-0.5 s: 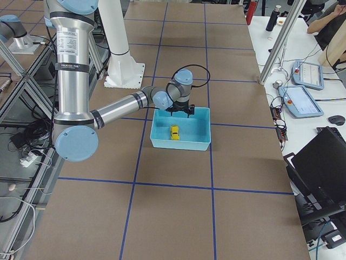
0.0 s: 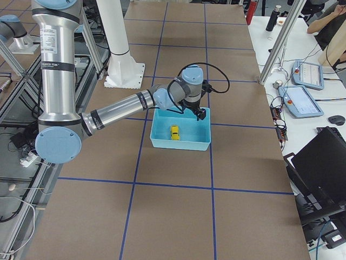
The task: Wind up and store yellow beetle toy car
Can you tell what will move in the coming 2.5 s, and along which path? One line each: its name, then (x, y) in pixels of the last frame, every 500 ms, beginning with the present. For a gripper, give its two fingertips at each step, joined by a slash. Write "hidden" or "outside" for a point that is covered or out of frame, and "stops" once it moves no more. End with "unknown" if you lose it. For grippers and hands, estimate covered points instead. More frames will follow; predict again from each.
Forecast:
robot's right gripper: (184, 110)/(198, 120) (193, 129)/(198, 145) (187, 148)/(186, 166) (185, 154)/(184, 172) (186, 157)/(186, 175) (186, 158)/(185, 176)

